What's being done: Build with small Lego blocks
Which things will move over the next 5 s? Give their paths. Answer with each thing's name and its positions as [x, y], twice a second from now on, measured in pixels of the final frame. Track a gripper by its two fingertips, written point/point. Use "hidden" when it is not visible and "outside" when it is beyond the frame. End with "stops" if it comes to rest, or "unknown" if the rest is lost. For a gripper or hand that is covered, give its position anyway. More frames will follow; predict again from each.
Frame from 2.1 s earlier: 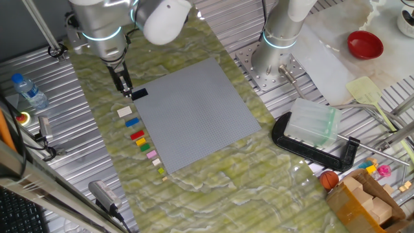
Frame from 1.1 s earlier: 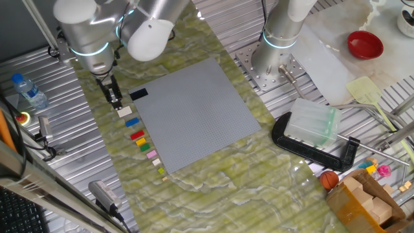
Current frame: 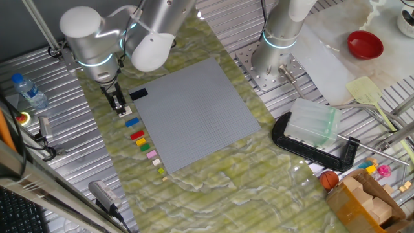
white Lego plate: [124, 112] [124, 112] [124, 112] [124, 112] [124, 112] [124, 111] [125, 109] [127, 106] [137, 101] [139, 103] [140, 104]
gripper: [123, 113]/[121, 105] [125, 112]/[123, 108] [125, 115]/[122, 107] [125, 116]/[123, 108] [126, 116]/[123, 108] [125, 115]/[123, 109] [125, 114]/[123, 108] [128, 109]/[126, 104] [138, 104]/[135, 99] [139, 107]/[136, 101] [140, 107]/[137, 101]

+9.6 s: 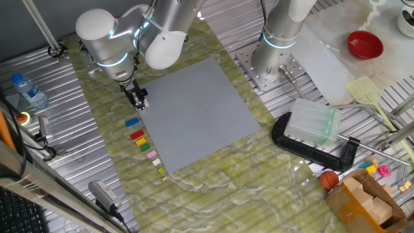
gripper: [143, 108]/[140, 102] [142, 108]/[140, 102] [143, 107]/[140, 102] [143, 108]/[140, 102] [143, 108]/[140, 102] [143, 108]/[140, 102] [143, 108]/[140, 102] [143, 108]/[140, 102] [143, 108]/[141, 102] [140, 99]/[140, 99] [141, 98]/[141, 98]

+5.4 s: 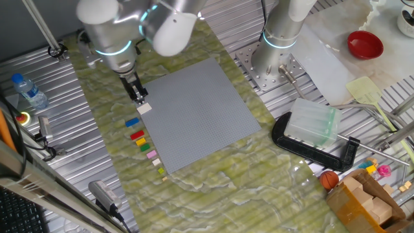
gripper: [141, 103]/[138, 99] [142, 111]/[137, 103] [146, 110]/[141, 103] [146, 112]/[141, 104] stops

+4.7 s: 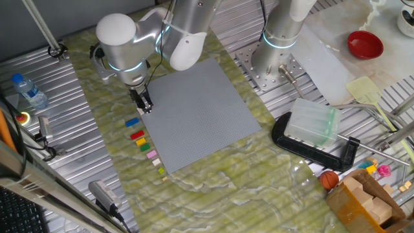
white Lego plate: [144, 109] [144, 108] [142, 99] [138, 95] stops
gripper: [147, 111]/[143, 106] [146, 109]/[143, 103] [145, 99]/[141, 93] [140, 97]/[137, 92] stops

